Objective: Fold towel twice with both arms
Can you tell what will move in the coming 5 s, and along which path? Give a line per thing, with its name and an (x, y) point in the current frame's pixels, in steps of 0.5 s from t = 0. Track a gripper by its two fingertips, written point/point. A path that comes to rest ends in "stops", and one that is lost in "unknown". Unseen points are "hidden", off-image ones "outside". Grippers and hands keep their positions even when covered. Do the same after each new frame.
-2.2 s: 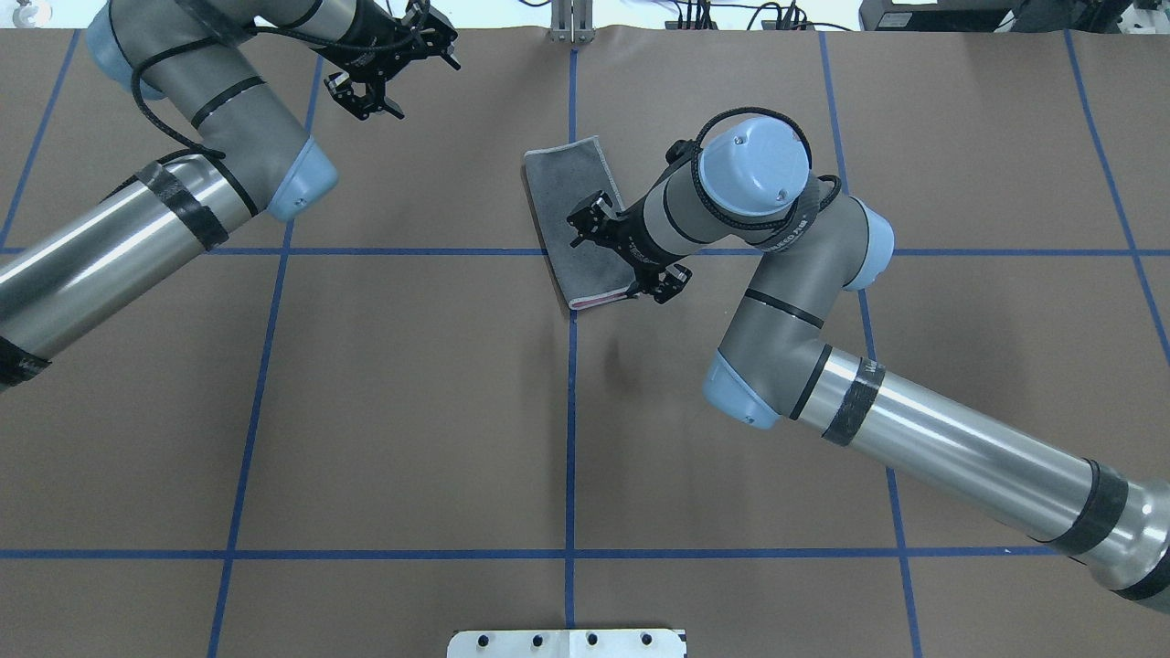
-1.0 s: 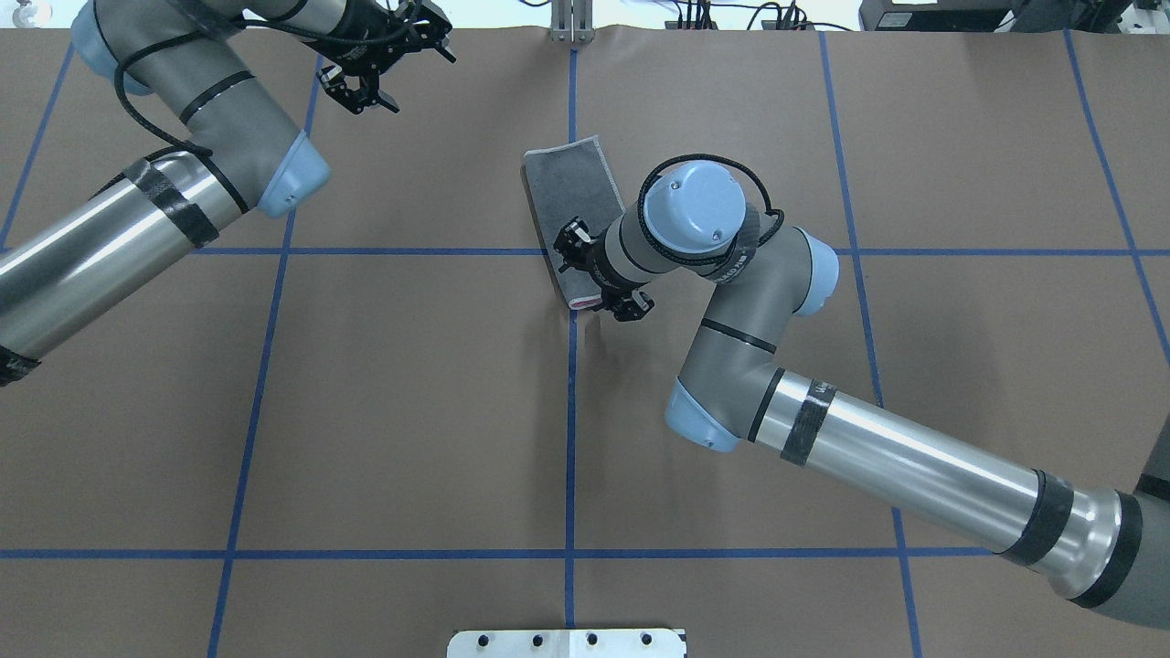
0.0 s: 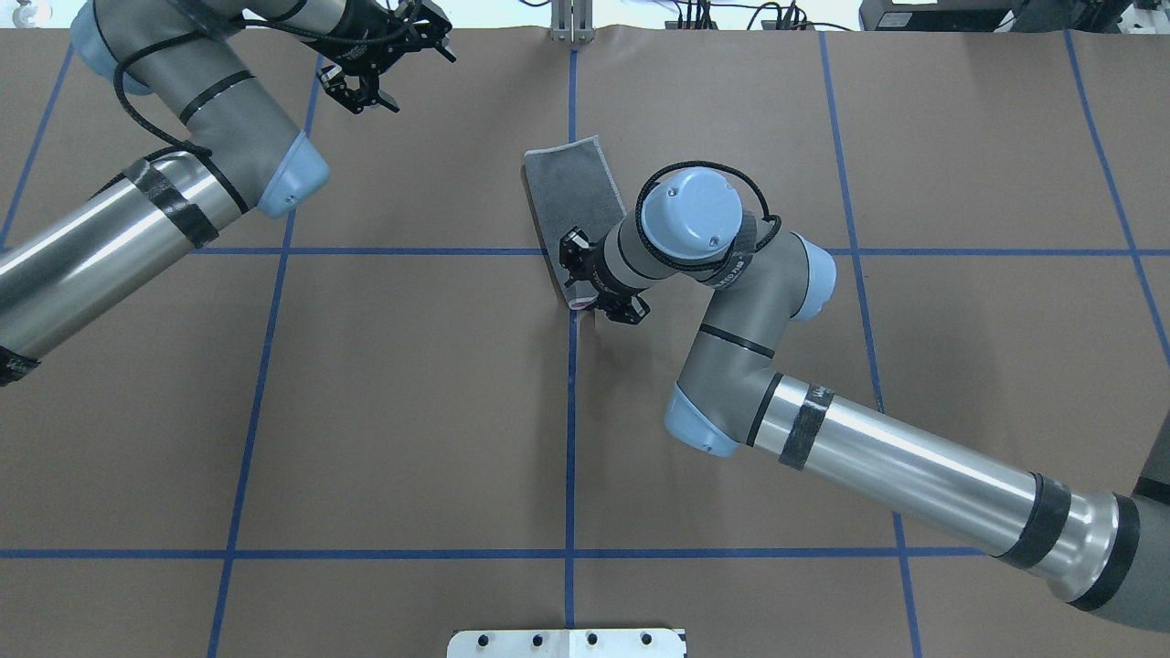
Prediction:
grey towel with pink underside: (580, 223) (580, 223) (580, 223) (580, 224) (580, 225) (568, 266) (556, 312) (544, 342) stops
robot's left gripper: (398, 107)/(450, 62) (399, 108)/(450, 62) (400, 108)/(450, 62) (400, 107)/(451, 61) (398, 106)/(449, 60) (398, 105)/(449, 59) (398, 104)/(448, 58) (395, 106)/(446, 59) (393, 107)/(443, 61) (387, 119)/(438, 74) (377, 186)/(427, 139)
robot's right gripper: (572, 283)/(592, 305) (570, 284)/(593, 308) (571, 288)/(592, 312) (576, 298)/(577, 300) (574, 298)/(574, 298) (566, 321)/(566, 321) (541, 388)/(541, 389) (515, 419)/(515, 419) (501, 408)/(506, 414) (482, 322)/(520, 366) (569, 205)/(619, 264)

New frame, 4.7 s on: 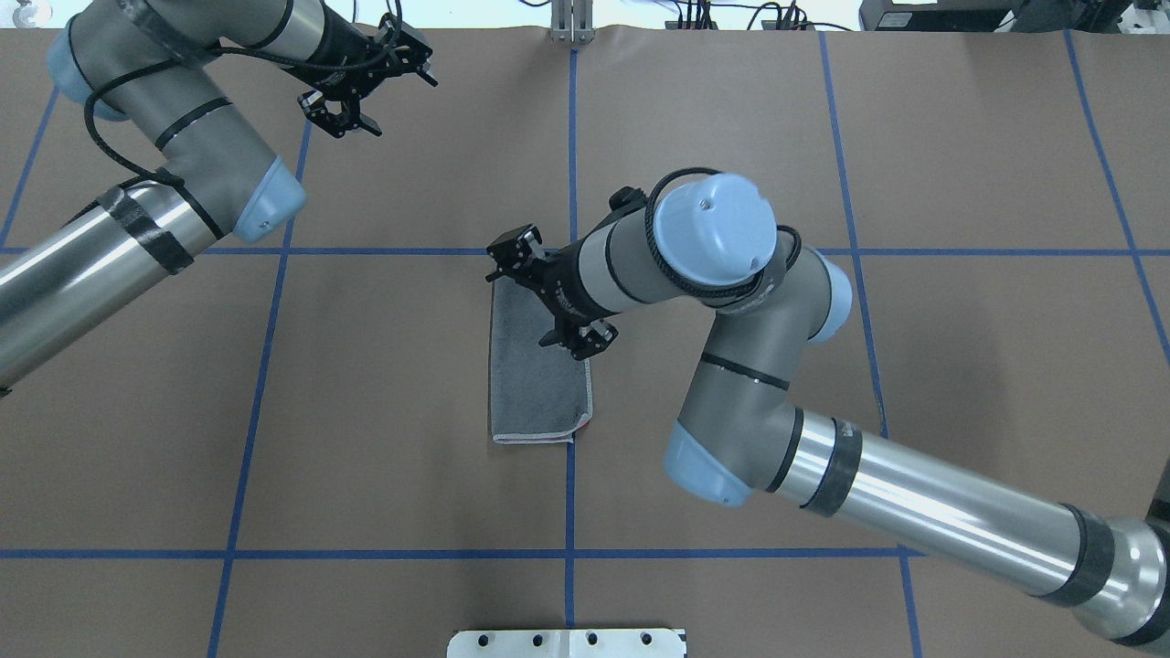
grey towel with pink underside: (541, 349) (541, 349) (541, 349) (541, 349) (541, 349) (541, 349) (541, 349) (541, 348) (540, 346) (539, 344) (533, 309)
robot's left gripper: (382, 130)/(432, 85) (390, 221)/(439, 173) (431, 348)/(480, 299) (462, 443)/(513, 399) (476, 464)/(524, 424) (496, 459)/(534, 428) (498, 453)/(534, 424) (500, 449)/(530, 424) (519, 433)/(523, 430) (527, 394)/(528, 393) (507, 329)/(508, 328)
robot's right gripper: (495, 279)/(542, 337) (610, 186)/(662, 241) (703, 175)/(759, 215) (713, 178)/(769, 214) (714, 178)/(770, 214) (716, 180)/(772, 215) (720, 183)/(776, 219) stops

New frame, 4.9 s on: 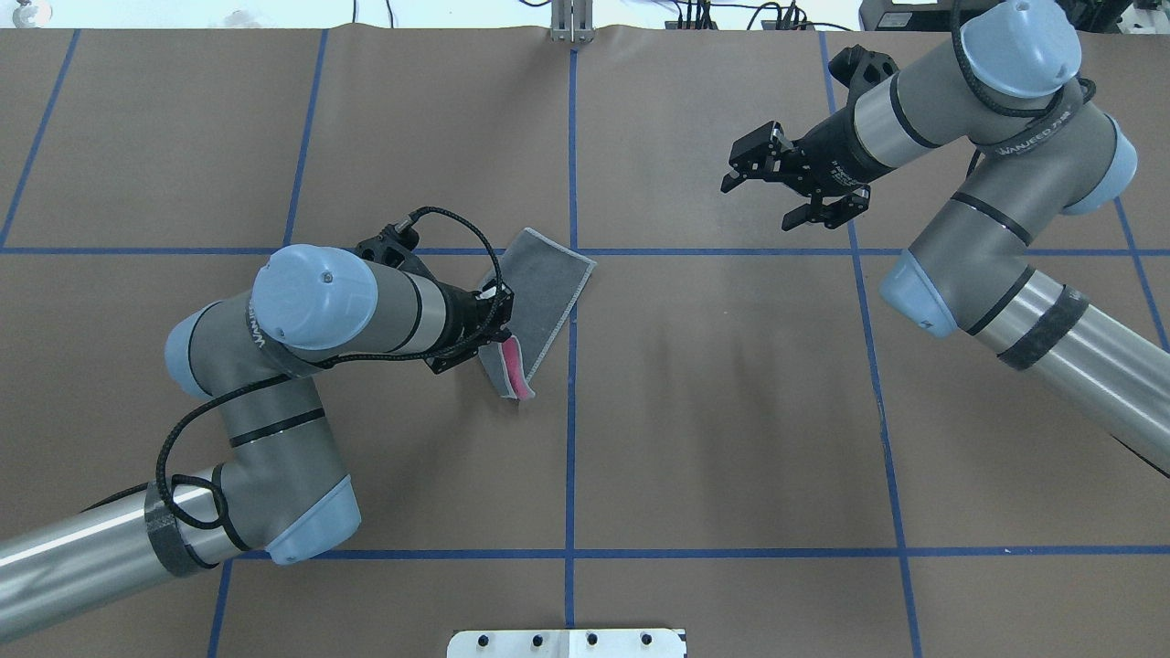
grey towel with pink underside: (532, 311) (539, 299) (541, 292) (541, 281) (539, 274) stops
robot's left gripper: (508, 337)/(508, 336) (539, 289)/(540, 288) (556, 254)/(557, 253) (555, 232)/(556, 231) (538, 218)/(539, 217) (537, 222)/(538, 221) (519, 222)/(539, 188) (487, 199)/(522, 140) (444, 176)/(486, 115) (418, 149)/(460, 84) (410, 151)/(452, 88)
robot's right gripper: (726, 188)/(782, 223) (726, 189)/(782, 224) (730, 193)/(786, 227) (731, 194)/(786, 228) (729, 196)/(785, 230) (729, 196)/(785, 230) (726, 196)/(782, 229) (703, 173)/(760, 202) (649, 145)/(705, 159) (568, 167)/(624, 173) (548, 212)/(598, 211)

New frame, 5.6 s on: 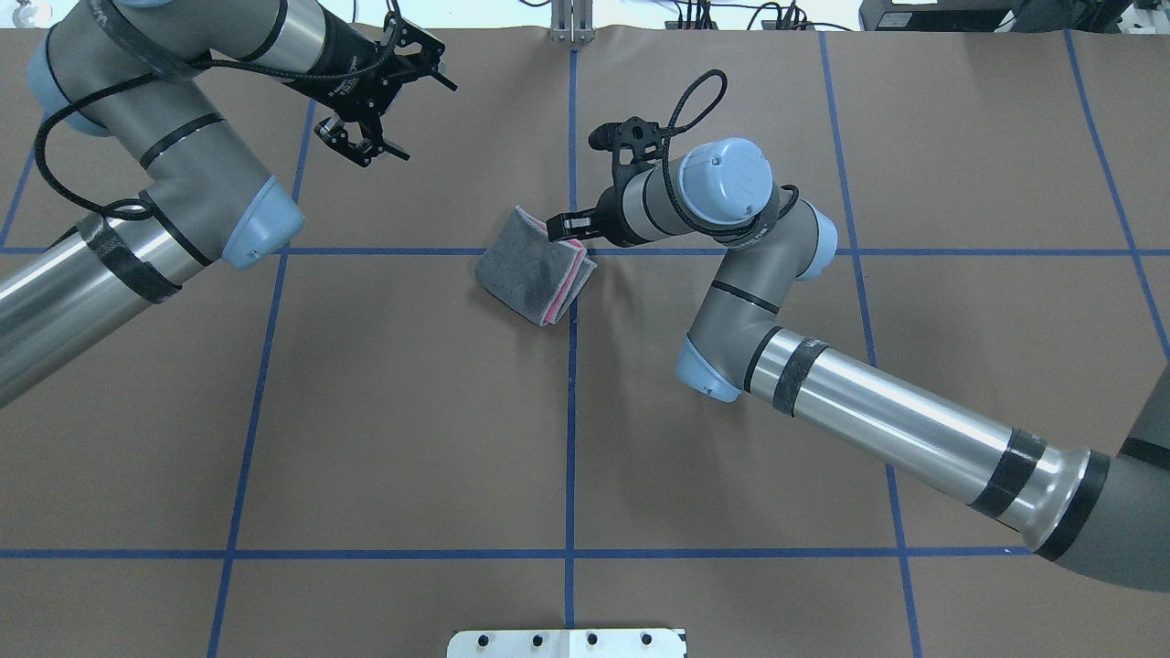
grey towel with pink underside: (536, 267) (536, 267) (534, 267) (538, 262) (545, 257) (551, 254) (563, 259) stops
robot's left gripper: (407, 153)/(450, 90) (407, 154)/(450, 91) (407, 153)/(449, 90) (405, 155)/(447, 92) (404, 160)/(446, 98) (404, 161)/(447, 99) (404, 162)/(446, 100) (405, 162)/(447, 101) (405, 162)/(448, 101) (316, 153)/(368, 108) (65, 126)/(136, 112)
robot's right gripper: (555, 234)/(596, 230) (553, 248)/(587, 244) (559, 250)/(579, 247) (569, 245)/(576, 244) (592, 234)/(594, 233) (593, 232)/(595, 232) (617, 247)/(619, 246) (601, 246)/(627, 243) (605, 211)/(659, 209) (675, 139)/(735, 144) (888, 87)/(952, 80)

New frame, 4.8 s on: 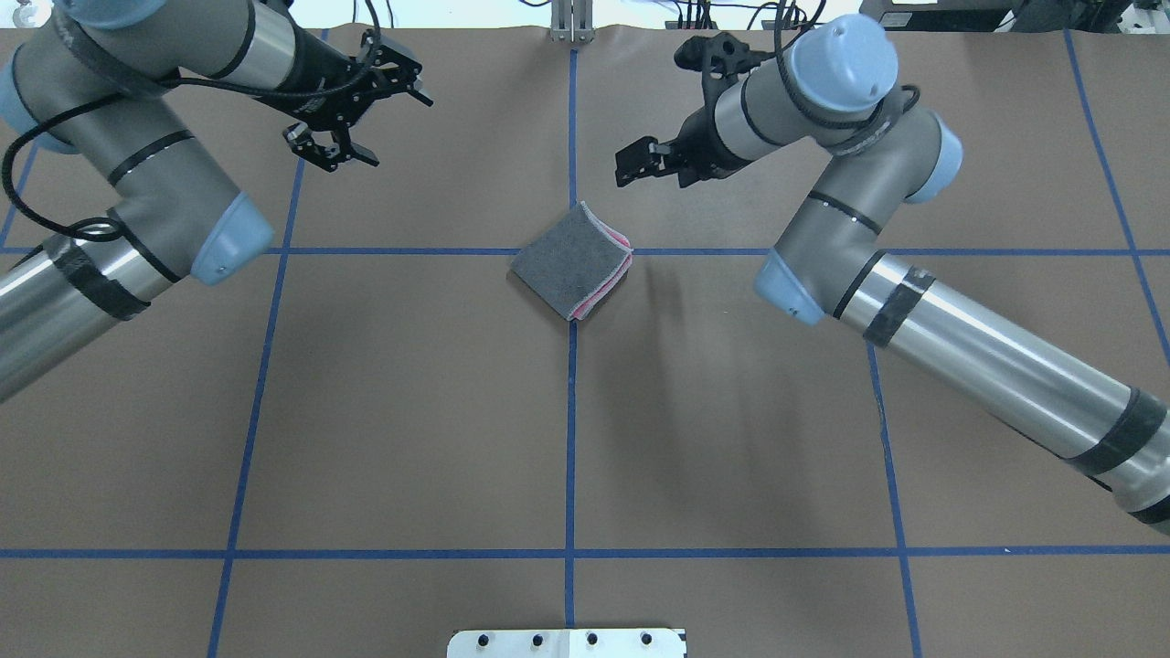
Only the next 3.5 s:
robot's left gripper: (186, 140)/(246, 112) outside outside outside outside outside outside outside
robot's right gripper: (789, 99)/(850, 100) (1024, 94)/(1090, 78) (1154, 134)/outside outside outside outside stops

